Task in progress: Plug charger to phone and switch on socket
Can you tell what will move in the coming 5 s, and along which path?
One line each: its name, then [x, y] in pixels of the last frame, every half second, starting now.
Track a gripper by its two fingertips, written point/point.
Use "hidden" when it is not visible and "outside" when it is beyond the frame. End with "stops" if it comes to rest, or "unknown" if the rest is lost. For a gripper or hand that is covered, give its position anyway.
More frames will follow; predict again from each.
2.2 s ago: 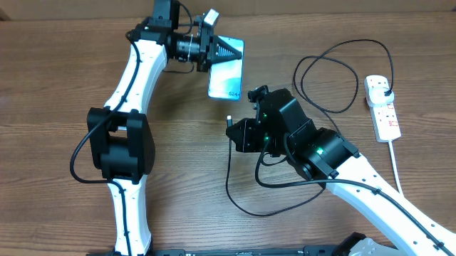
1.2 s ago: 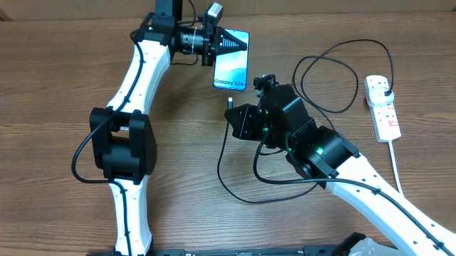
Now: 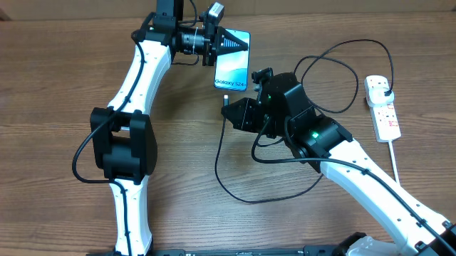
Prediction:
blue-screen smartphone: [232, 60] [232, 59] [232, 59] [233, 59] [235, 60] [236, 60] [236, 60] [236, 60] [236, 59] [235, 60] [222, 64]
robot's left gripper: [246, 47]/[246, 46] [246, 46]/[246, 45] [246, 46]/[246, 45] [246, 46]/[246, 46] [250, 48]/[250, 47] [250, 47]/[250, 47] [250, 47]/[250, 47] [250, 47]/[250, 47] [250, 46]/[250, 46] [251, 47]/[251, 47] [235, 55]/[236, 55]
robot's right gripper: [226, 111]/[226, 111] [227, 110]/[227, 110] [232, 108]/[232, 108] [232, 107]/[232, 107] [232, 107]/[232, 107] [234, 106]/[234, 106] [234, 105]/[234, 105] [233, 103]/[233, 103] [235, 101]/[235, 101] [237, 106]/[242, 107] [239, 112]/[252, 116]

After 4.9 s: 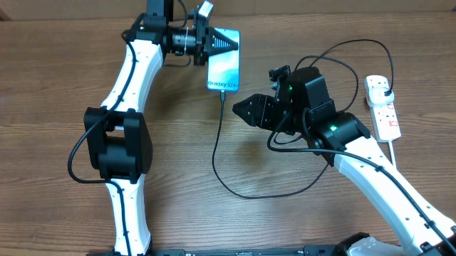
blue-screen smartphone: [224, 60] [215, 79] [206, 99] [200, 111] [200, 113] [202, 114] [205, 118] stops
black charger cable: [306, 116] [304, 122] [303, 128] [301, 132] [301, 133] stops
robot's left gripper: [237, 47]/[237, 47] [222, 84]/[223, 83] [210, 95]/[210, 95] [207, 99]/[207, 99] [206, 103]/[207, 103] [203, 107]/[209, 105] [200, 109]/[210, 105] [182, 111]/[199, 107] [161, 52]/[183, 48] [151, 50]/[188, 44] [151, 50]/[188, 44]
robot's right gripper: [237, 109]/[250, 112] [247, 119]/[262, 123] [249, 121]/[264, 124] [249, 121]/[264, 124] [249, 121]/[264, 124] [249, 121]/[265, 124] [249, 122]/[265, 125] [253, 121]/[269, 124] [336, 94]/[342, 99] [432, 99]/[432, 100] [414, 108]/[414, 108]

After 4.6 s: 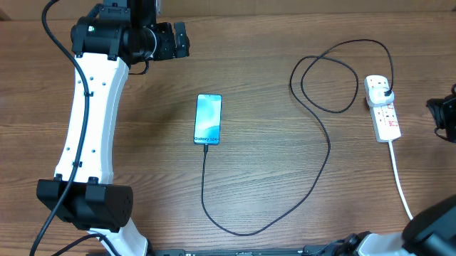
robot's right gripper: [430, 103]/[430, 103] [411, 108]/[411, 108] [398, 108]/[398, 108] [394, 104]/[394, 104] [393, 103]/[393, 103] [387, 107]/[387, 107] [384, 108]/[384, 108] [407, 102]/[407, 102] [382, 109]/[393, 117] [366, 123]/[396, 140] [364, 114]/[399, 124]

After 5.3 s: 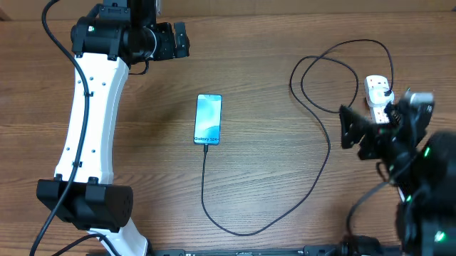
robot's left gripper: [151, 50]/[187, 44] [151, 50]/[188, 44] [151, 50]/[188, 44] [151, 50]/[188, 44] [151, 50]/[188, 44] [151, 50]/[188, 44] [151, 50]/[188, 44] [151, 50]/[188, 44] [118, 45]/[163, 39] [108, 102]/[151, 99] [119, 136]/[160, 139]
robot's right gripper: [343, 109]/[385, 106] [335, 136]/[374, 133] [329, 143]/[365, 141] stops

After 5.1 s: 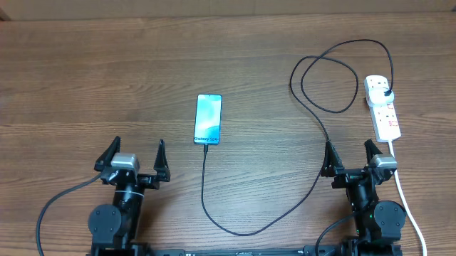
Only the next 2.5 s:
robot's left gripper: [120, 138]/[161, 141] [125, 144]/[165, 149] [128, 148]/[166, 153] stops

